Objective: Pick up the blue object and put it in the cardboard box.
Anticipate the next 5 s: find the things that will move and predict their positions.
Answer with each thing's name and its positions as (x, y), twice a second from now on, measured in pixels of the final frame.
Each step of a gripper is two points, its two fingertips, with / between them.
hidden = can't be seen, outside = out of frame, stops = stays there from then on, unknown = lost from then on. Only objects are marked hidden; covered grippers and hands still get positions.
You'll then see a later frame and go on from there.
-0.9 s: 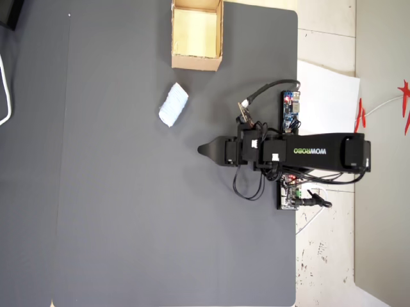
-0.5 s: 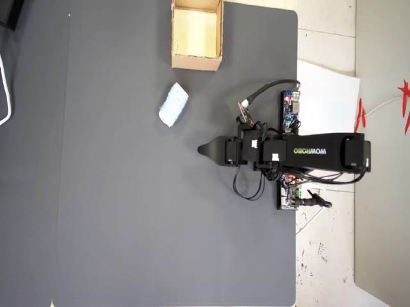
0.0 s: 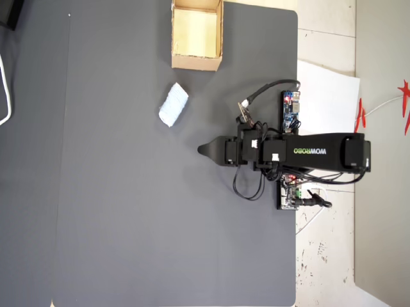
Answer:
light blue spool of yarn: (174, 105) (174, 105) (174, 105) (174, 105) (174, 105) (174, 105) (174, 105) (174, 105) (174, 105) (171, 102) (170, 91)
black robot gripper: (198, 150)/(203, 150) (198, 150)/(203, 150) (198, 150)/(203, 150) (198, 150)/(203, 150) (198, 150)/(203, 150) (196, 145)/(202, 147) (185, 126)/(195, 139) (174, 112)/(189, 130) (167, 99)/(183, 118) (163, 92)/(178, 109) (163, 82)/(177, 97)

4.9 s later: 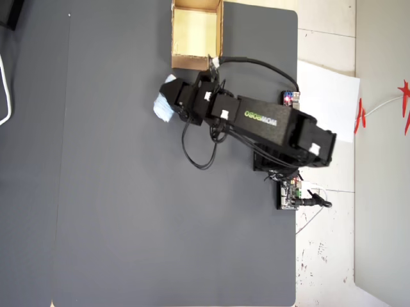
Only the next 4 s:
light blue spool of yarn: (168, 98) (178, 62) (199, 22) (195, 18) (192, 15) stops
black robot gripper: (161, 90)/(176, 104) (172, 50)/(185, 68) (197, 6)/(203, 38) (187, 31)/(193, 57) (181, 83)/(188, 97) (189, 145)/(196, 147) (197, 159)/(202, 160) stops

